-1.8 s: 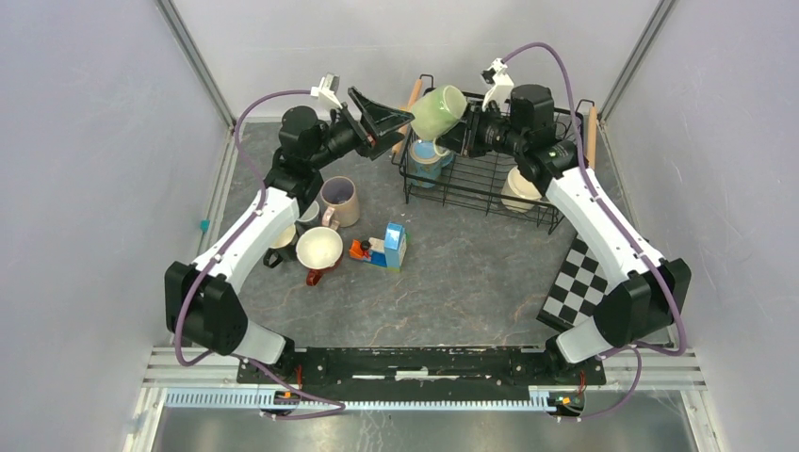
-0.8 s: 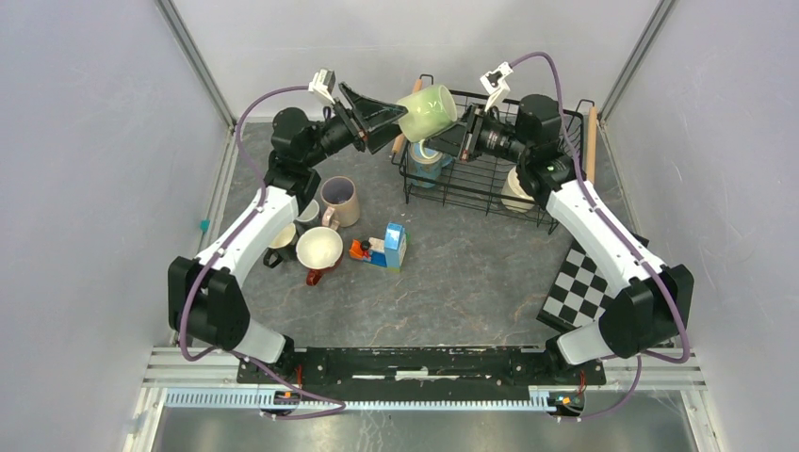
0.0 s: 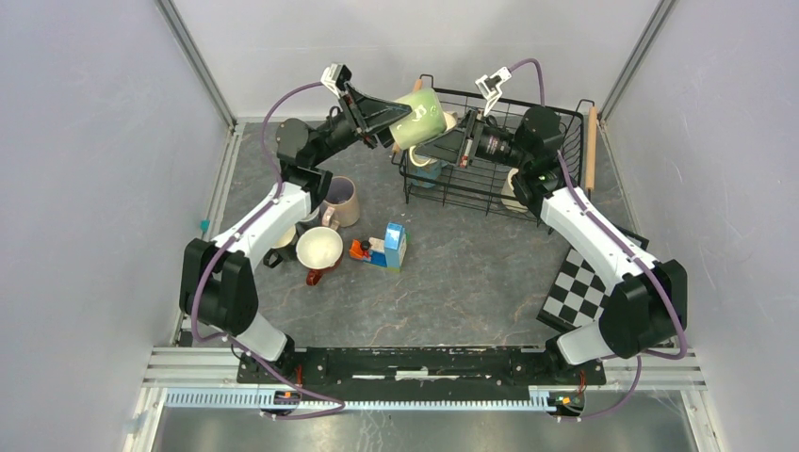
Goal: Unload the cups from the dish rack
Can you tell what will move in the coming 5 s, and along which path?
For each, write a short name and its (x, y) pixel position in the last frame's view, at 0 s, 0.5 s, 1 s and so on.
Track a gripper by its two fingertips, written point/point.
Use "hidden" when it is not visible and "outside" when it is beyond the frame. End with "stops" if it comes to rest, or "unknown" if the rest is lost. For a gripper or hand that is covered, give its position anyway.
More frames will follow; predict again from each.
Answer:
light green mug: (418, 121) (418, 126) (418, 135) (370, 149) (338, 165) (381, 190) (407, 240) (386, 275) (360, 293) (350, 291) (346, 291)
robot's left gripper: (417, 117)/(411, 108) (420, 117)/(419, 115) (419, 124)/(419, 122) (378, 132)/(380, 131) (345, 157)/(348, 156) (396, 183)/(399, 184) (434, 243)/(437, 245) (410, 294)/(412, 295) (371, 296)/(374, 297) (364, 289)/(367, 290) (363, 293)/(366, 294)
robot's right gripper: (417, 148)/(418, 147) (417, 154)/(418, 153) (420, 155)/(437, 147) (441, 159)/(470, 150) (454, 165)/(486, 156) (477, 163)/(515, 161) (507, 161)/(543, 168) (500, 165)/(535, 172) (497, 167)/(531, 174) stops

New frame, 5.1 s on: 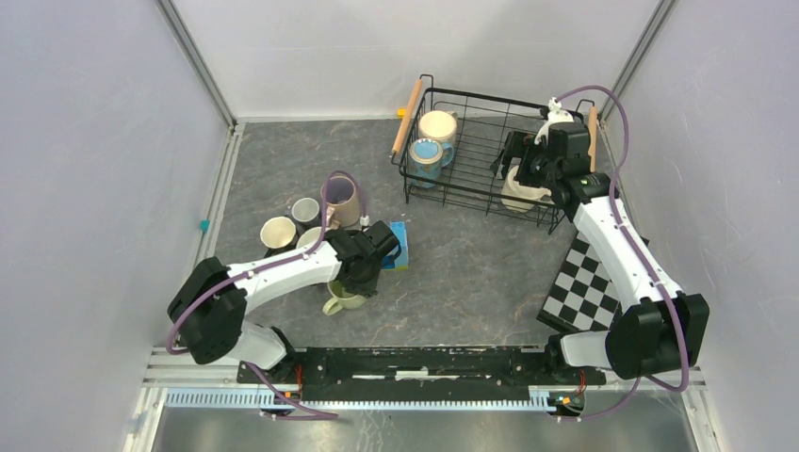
robot's left gripper: (361, 293)/(367, 294) (352, 285)/(372, 289) (347, 263)/(383, 270) (355, 230)/(393, 237) (360, 218)/(398, 226) stops
robot's right gripper: (492, 166)/(526, 172) (482, 171)/(515, 175) (472, 163)/(506, 164) (467, 149)/(501, 146) (450, 140)/(481, 136) (446, 136)/(476, 135) (442, 139)/(473, 141) (444, 144)/(474, 147) (450, 156)/(480, 160) (455, 162)/(486, 160) (448, 165)/(475, 156)

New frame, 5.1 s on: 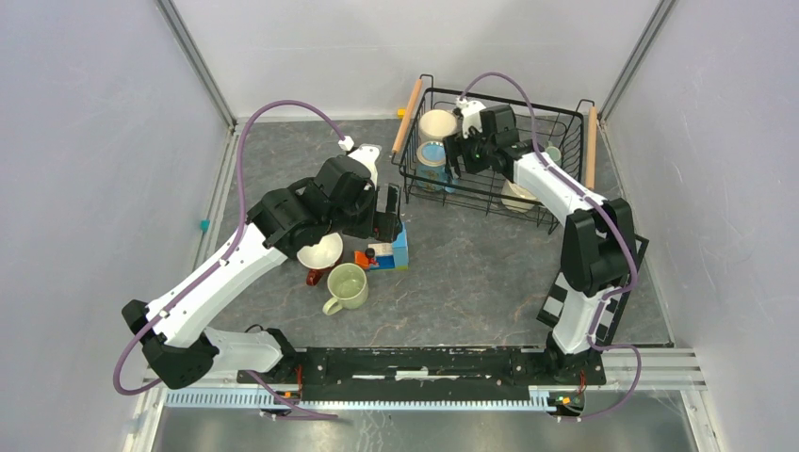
blue patterned mug: (434, 166) (433, 165) (433, 165) (432, 164) (435, 163) (446, 156) (466, 137) (459, 111) (436, 106) (421, 106) (412, 110)
robot's left gripper: (363, 219)/(400, 227) (363, 219)/(400, 227) (363, 219)/(400, 227) (362, 218)/(400, 225) (365, 211)/(402, 215) (371, 199)/(406, 199) (386, 181)/(418, 175) (392, 151)/(415, 135) (393, 131)/(404, 108) (404, 117)/(404, 94) (409, 107)/(403, 93)
robot's right gripper: (446, 170)/(471, 159) (436, 168)/(454, 157) (437, 176)/(452, 166) (442, 177)/(447, 174) (446, 174)/(451, 171) (456, 166)/(462, 162) (473, 150)/(480, 147) (468, 126)/(475, 125) (443, 122)/(448, 122) (428, 124)/(432, 125) (422, 126)/(424, 126)

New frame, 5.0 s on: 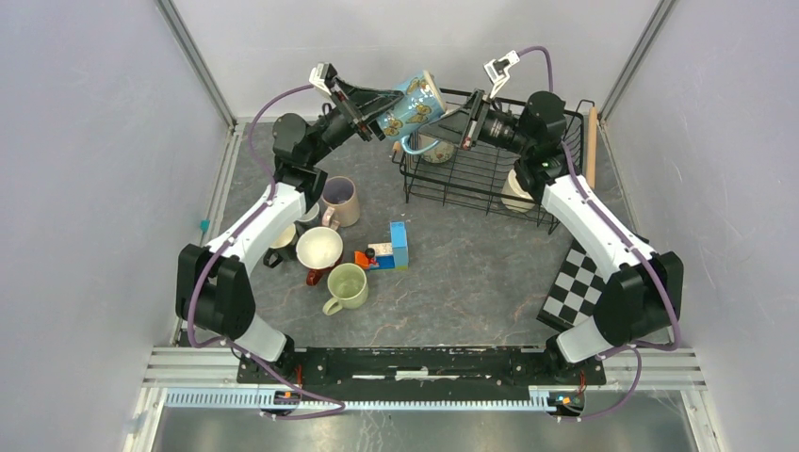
blue patterned mug: (411, 110) (415, 112) (421, 112) (422, 116) (420, 124) (418, 132) (417, 192) (406, 272) (398, 286) stops
robot's left gripper: (409, 106)/(403, 93) (411, 110)/(407, 103) (410, 108)/(406, 100) (408, 103)/(408, 102) (408, 86)/(408, 86) (411, 97)/(411, 96) (421, 191)/(422, 191) (419, 271)/(419, 271) (413, 292)/(413, 293) stops
robot's right gripper: (422, 127)/(424, 128) (429, 132)/(430, 132) (433, 134)/(434, 134) (434, 135)/(435, 134) (439, 133)/(449, 128) (469, 106)/(499, 103) (472, 111)/(505, 113) stops

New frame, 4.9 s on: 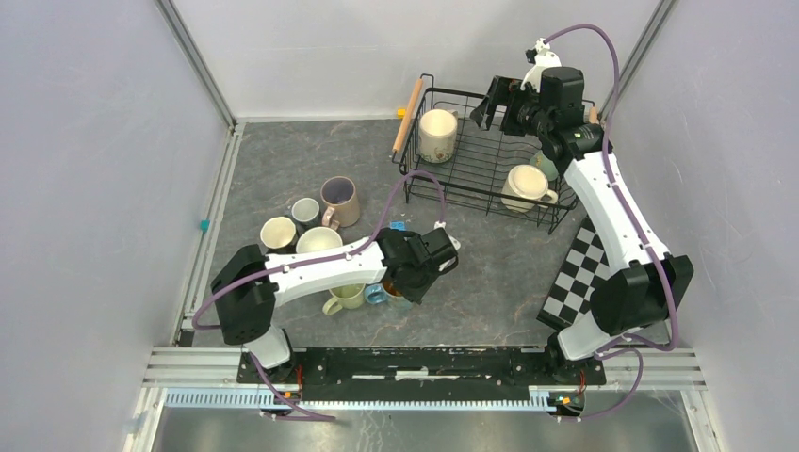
squat cream mug: (526, 189) (526, 189) (526, 189) (526, 189) (526, 189) (526, 189) (526, 189) (526, 189) (525, 188) (522, 186) (504, 179)
robot's left gripper: (413, 296)/(414, 297) (414, 296)/(414, 297) (409, 294)/(410, 294) (408, 293)/(409, 294) (400, 289)/(408, 293) (393, 275)/(421, 288) (387, 243)/(424, 257) (384, 230)/(420, 245) (386, 230)/(422, 245) (384, 230)/(419, 244) (378, 229)/(414, 242)
robot's right gripper: (474, 113)/(507, 116) (473, 115)/(506, 118) (471, 120)/(503, 122) (469, 123)/(501, 125) (469, 124)/(501, 127) (468, 125)/(500, 128) (472, 129)/(505, 130) (498, 155)/(534, 157) (514, 191)/(549, 197) (508, 183)/(541, 190) (492, 171)/(524, 177)

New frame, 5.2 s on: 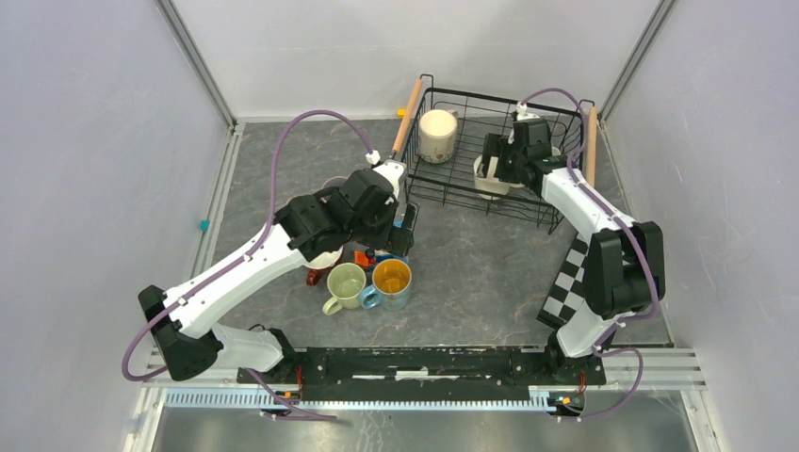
squat cream mug: (496, 176) (481, 171) (476, 169) (476, 169) (475, 171) (474, 171) (474, 171) (476, 172) (472, 172) stops
robot's right gripper: (480, 170)/(512, 175) (474, 170)/(506, 171) (470, 161)/(498, 148) (473, 167)/(498, 152) (472, 170)/(496, 158) (471, 173)/(494, 165) (472, 170)/(494, 162) (473, 177)/(495, 168) (468, 183)/(493, 171) (464, 179)/(489, 168) (460, 176)/(486, 170)

